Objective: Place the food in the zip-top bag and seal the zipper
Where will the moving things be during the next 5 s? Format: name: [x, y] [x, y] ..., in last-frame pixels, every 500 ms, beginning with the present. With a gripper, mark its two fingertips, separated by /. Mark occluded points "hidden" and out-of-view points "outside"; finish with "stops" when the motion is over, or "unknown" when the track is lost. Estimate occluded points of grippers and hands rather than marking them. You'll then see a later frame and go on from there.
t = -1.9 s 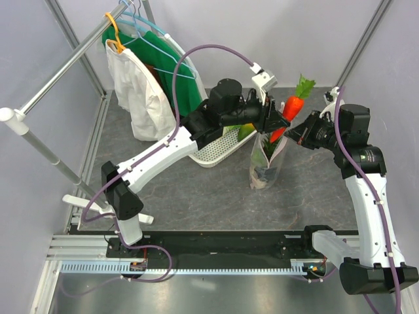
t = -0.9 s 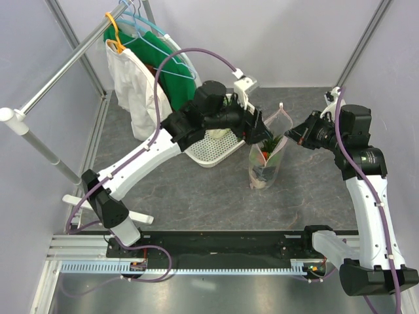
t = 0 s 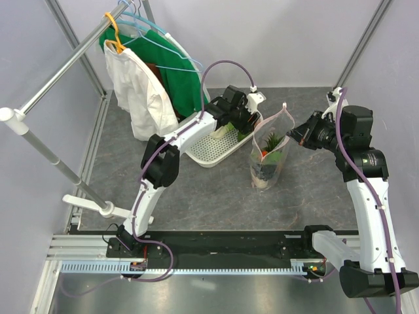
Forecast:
orange toy carrot: [269, 156] [270, 156] [270, 156] [270, 156] [270, 156] [270, 156] [269, 155] [270, 156] [269, 160] [268, 164] [263, 165]
green and orange toy mango: [247, 129] [247, 129] [245, 129] [243, 129] [245, 120] [250, 98] [276, 104] [276, 127] [270, 142] [267, 150] [258, 153]
toy pineapple: [273, 152] [274, 152] [274, 152] [274, 152] [274, 152] [274, 152] [274, 153] [277, 158] [280, 159] [282, 159] [271, 160]
robot's left gripper: [246, 122]/[253, 130] [244, 116]/[250, 124] [243, 121]/[251, 129] [241, 123]/[250, 132] [242, 114]/[251, 123] [247, 95]/[257, 104] [271, 84]/[281, 95] [273, 122]/[284, 130] [262, 117]/[279, 132] [256, 128]/[265, 136] [276, 130]/[276, 130]
robot's right gripper: [289, 132]/[289, 132] [289, 132]/[289, 132] [289, 132]/[289, 132] [288, 132]/[288, 132] [288, 132]/[288, 132] [288, 131]/[288, 131] [288, 130]/[288, 130] [290, 132]/[290, 132] [290, 133]/[290, 133] [288, 139]/[288, 139] [282, 142]/[282, 142]

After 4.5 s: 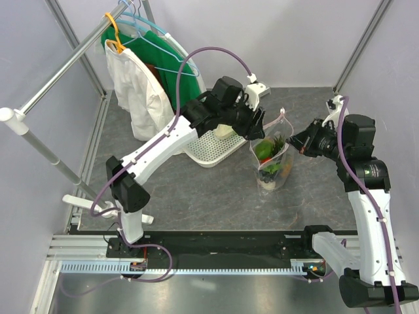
orange toy carrot: [268, 164] [263, 165] [257, 166] [255, 168] [254, 168] [252, 167] [236, 176] [218, 191] [216, 196] stops
green and orange toy mango: [266, 150] [257, 153] [247, 156] [244, 159] [243, 160] [241, 159] [233, 165] [225, 179] stops
clear zip-top bag: [272, 153] [265, 155] [257, 158] [254, 159] [252, 160] [250, 161] [239, 169] [228, 186] [226, 194] [226, 197] [228, 197]
toy pineapple: [282, 159] [269, 161] [257, 162] [253, 164] [252, 165] [251, 167] [251, 177] [236, 197] [232, 205] [232, 208] [234, 209]
robot's left gripper: [257, 129]/[264, 136] [277, 131]/[277, 131] [273, 141]/[275, 145] [267, 149]/[273, 157] [265, 152]/[271, 160] [265, 156]/[265, 156] [244, 159]/[244, 159] [221, 174]/[221, 174] [221, 182]/[221, 182] [222, 188]/[222, 188] [223, 186]/[223, 186]
robot's right gripper: [288, 139]/[288, 139] [282, 142]/[282, 142] [277, 144]/[277, 144] [275, 146]/[275, 146] [269, 147]/[269, 147] [267, 145]/[271, 147] [272, 130]/[286, 125] [262, 165]/[267, 153] [249, 176]/[251, 162] [240, 176]/[240, 164] [238, 177]/[238, 177]

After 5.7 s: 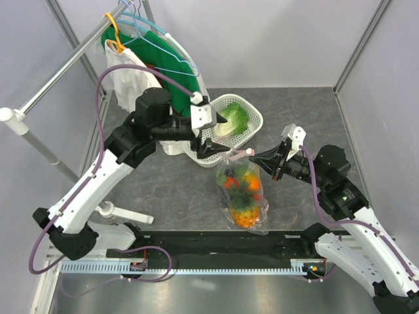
orange toy carrot: [232, 183] [229, 187] [229, 187] [229, 187] [232, 183] [232, 177] [228, 172] [225, 179] [223, 185] [226, 184] [237, 179]
green and orange toy mango: [247, 178] [243, 178] [242, 178] [244, 176] [244, 171] [238, 164] [227, 157] [229, 165] [235, 174] [239, 173] [250, 169]
clear zip-top bag: [242, 190] [240, 189] [240, 189] [240, 189] [242, 182] [239, 171] [230, 161] [231, 173] [236, 184] [239, 183] [246, 180]
toy pineapple: [244, 209] [247, 207] [247, 207] [247, 207] [251, 200] [253, 185] [249, 171] [243, 183] [239, 196] [242, 195] [254, 193]
robot's left gripper: [228, 122]/[231, 148] [248, 141]/[249, 157] [251, 154]/[250, 162] [242, 159]/[242, 159] [223, 155]/[223, 155] [213, 153]/[213, 153] [203, 156]/[203, 156] [225, 156]/[225, 156] [230, 163]/[230, 163] [231, 164]/[231, 164] [211, 153]/[211, 153]
robot's right gripper: [250, 157]/[250, 157] [249, 160]/[249, 160] [249, 160]/[249, 160] [250, 159]/[250, 159] [256, 154]/[256, 154] [267, 145]/[267, 145] [266, 148]/[272, 142] [250, 165]/[259, 140] [245, 172]/[247, 157] [243, 164]/[243, 164] [252, 158]/[252, 158]

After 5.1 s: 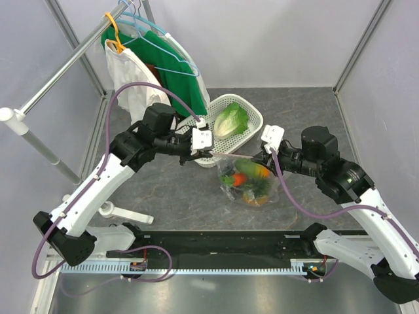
orange toy carrot: [239, 179] [256, 171] [281, 147] [303, 129] [310, 127] [314, 140] [303, 158] [292, 175] [278, 178] [271, 173] [266, 166]
green and orange toy mango: [252, 169] [272, 168] [300, 154] [318, 134] [319, 131] [303, 151] hidden hidden [284, 189] [274, 186] [267, 181]
clear zip-top bag: [247, 179] [264, 171] [289, 148] [309, 132] [313, 129] [306, 152] [296, 171] [289, 187] [283, 187] [279, 179] [275, 172]
toy pineapple: [256, 193] [268, 192] [290, 172] [309, 153] [321, 142] [323, 144] [318, 158] [312, 165] [304, 161] [295, 153] [286, 148]
robot's left gripper: [211, 153]/[211, 153] [207, 137]/[212, 161] [212, 129]/[219, 152] [213, 127]/[222, 147] [209, 124]/[218, 143] [206, 124]/[216, 142] [205, 138]/[215, 152] [202, 147]/[211, 161] [201, 147]/[210, 162] [202, 147]/[210, 161] [201, 140]/[211, 155]
robot's right gripper: [253, 157]/[253, 157] [269, 152]/[269, 152] [301, 122]/[301, 122] [334, 98]/[334, 98] [311, 126]/[311, 126] [287, 174]/[287, 174] [272, 190]/[272, 190] [279, 197]/[285, 175] [323, 189]/[336, 173] [300, 189]/[308, 172] [300, 170]/[311, 154]

